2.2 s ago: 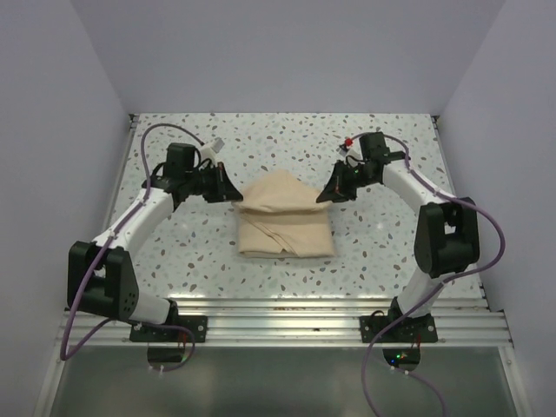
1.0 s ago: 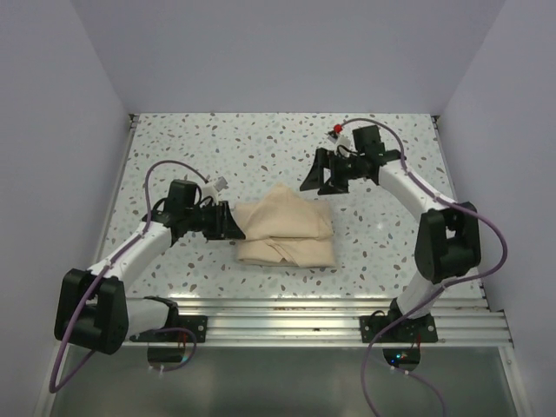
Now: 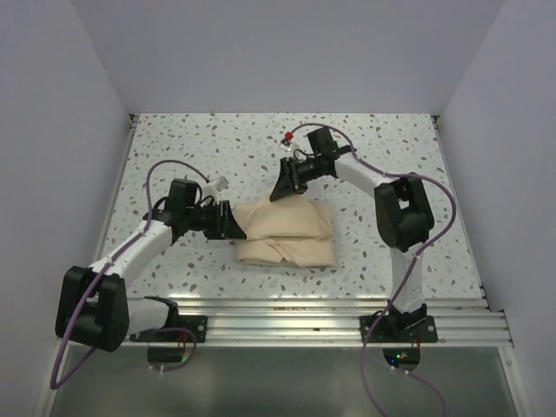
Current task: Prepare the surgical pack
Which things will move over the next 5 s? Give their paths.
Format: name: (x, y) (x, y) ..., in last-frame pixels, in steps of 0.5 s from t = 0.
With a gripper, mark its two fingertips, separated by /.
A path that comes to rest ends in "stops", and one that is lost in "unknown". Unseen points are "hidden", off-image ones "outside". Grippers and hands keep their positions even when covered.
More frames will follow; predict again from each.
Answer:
beige cloth-wrapped surgical pack: (285, 231) (284, 232) (282, 236) (282, 241) (282, 241) (280, 235) (265, 213) stops
robot's left gripper: (240, 237)/(246, 236) (230, 218)/(240, 217) (224, 209)/(233, 206) (233, 208)/(240, 206) (237, 199)/(241, 199) (229, 197)/(237, 198) (227, 205)/(237, 207) (257, 223)/(270, 230) (263, 215)/(276, 223) (260, 205)/(276, 213) (261, 212)/(277, 220)
robot's right gripper: (270, 199)/(274, 200) (281, 226)/(282, 226) (295, 291)/(304, 289) (321, 247)/(325, 248) (334, 285)/(336, 286) (316, 265)/(317, 266) (299, 214)/(304, 219) (325, 229)/(346, 244) (308, 231)/(327, 244) (296, 229)/(306, 238) (306, 238)/(306, 239)

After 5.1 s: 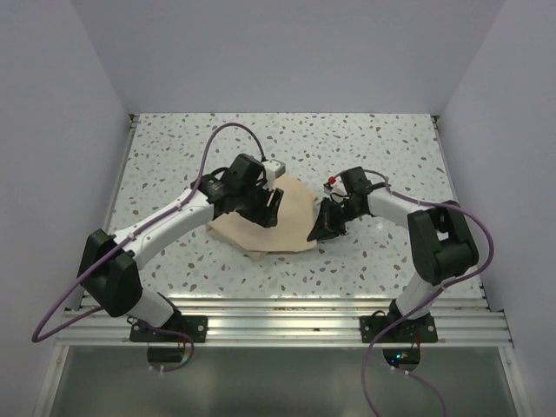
robot's left gripper: (260, 215)/(276, 223) (261, 222)/(278, 233) (264, 222)/(279, 234) (268, 221)/(282, 233) (270, 223)/(281, 232) (274, 226)/(281, 233) (277, 227)/(280, 229) (275, 224)/(277, 226) (273, 221)/(275, 222) (274, 220)/(275, 222) (271, 221)/(279, 227)
robot's right gripper: (309, 239)/(309, 240) (310, 238)/(311, 239) (310, 239)/(310, 240) (306, 238)/(313, 242) (306, 238)/(313, 242) (306, 239)/(313, 243) (306, 239)/(314, 243) (302, 230)/(314, 237) (301, 225)/(309, 230) (291, 215)/(294, 217) (292, 214)/(294, 217)

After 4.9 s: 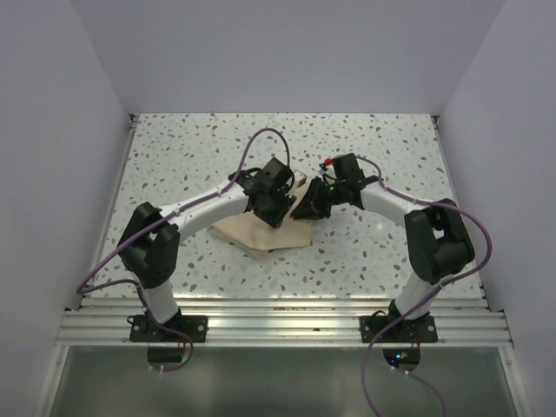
beige cloth-wrapped surgical pack: (265, 213) (267, 213) (266, 212) (264, 211) (263, 211) (264, 211) (265, 211) (263, 210) (262, 209) (259, 207) (255, 205)
robot's left gripper: (271, 220)/(279, 225) (273, 226)/(281, 232) (276, 227)/(276, 227) (277, 222)/(277, 222) (274, 219)/(279, 223) (269, 223)/(280, 231) (277, 228)/(277, 228) (277, 219)/(277, 219) (277, 219)/(277, 219) (277, 216)/(277, 216) (272, 213)/(272, 213)
robot's right gripper: (292, 214)/(294, 217) (292, 214)/(294, 217) (292, 215)/(295, 217) (293, 215)/(294, 216) (294, 213)/(295, 213) (297, 215)/(298, 216) (297, 215)/(298, 216) (294, 214)/(295, 215) (293, 215)/(294, 216) (277, 212)/(277, 213) (264, 209)/(265, 210)

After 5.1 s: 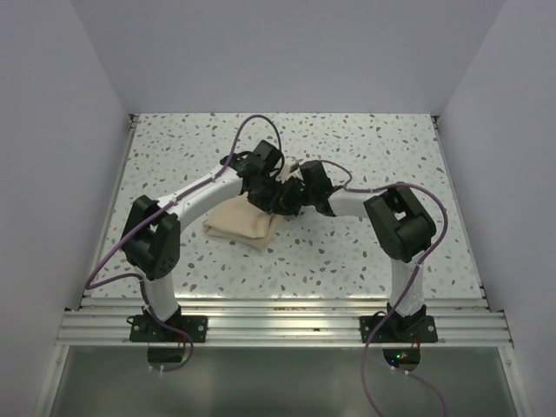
robot's left gripper: (272, 212)/(272, 212) (277, 217)/(277, 217) (279, 218)/(279, 218) (279, 221)/(279, 221) (281, 226)/(284, 229) (279, 233)/(283, 235) (279, 233)/(283, 236) (296, 237)/(299, 239) (272, 255)/(275, 257) (250, 247)/(255, 249) (257, 227)/(263, 229)
robot's right gripper: (264, 208)/(266, 209) (300, 199)/(302, 201) (293, 198)/(293, 198) (283, 199)/(284, 200) (301, 190)/(315, 200) (290, 181)/(302, 192) (291, 183)/(303, 189) (311, 171)/(317, 175) (304, 200)/(307, 202) (302, 191)/(313, 197) (292, 189)/(302, 194)

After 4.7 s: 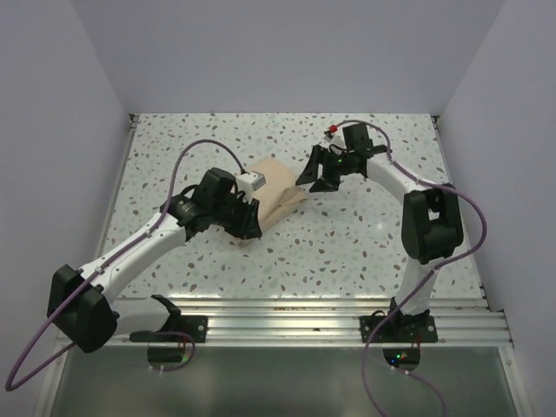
robot's left gripper: (256, 231)/(261, 234) (258, 227)/(263, 229) (253, 232)/(258, 233) (245, 238)/(249, 239) (240, 243)/(245, 244) (269, 198)/(271, 199) (245, 223)/(246, 223) (232, 219)/(241, 218) (224, 229)/(233, 226) (223, 236)/(235, 231) (229, 230)/(229, 230)
robot's right gripper: (297, 184)/(309, 190) (291, 188)/(300, 192) (289, 183)/(294, 186) (295, 194)/(295, 194) (301, 202)/(301, 202) (300, 203)/(300, 203) (303, 205)/(303, 205) stops

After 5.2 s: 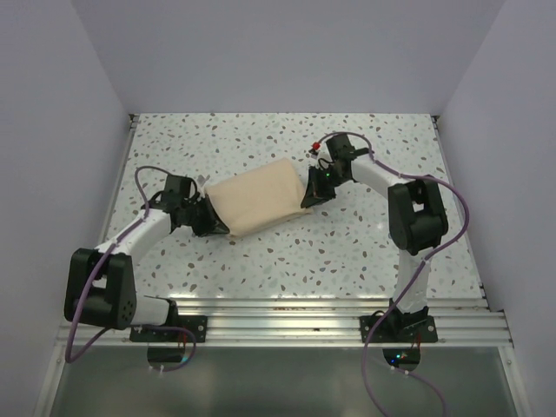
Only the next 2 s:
robot's left gripper: (227, 230)/(227, 230) (222, 234)/(228, 230) (210, 239)/(223, 233) (201, 218)/(215, 215) (203, 212)/(219, 209)
robot's right gripper: (304, 206)/(305, 206) (303, 206)/(306, 207) (307, 196)/(309, 197) (300, 209)/(300, 209) (305, 214)/(324, 219)

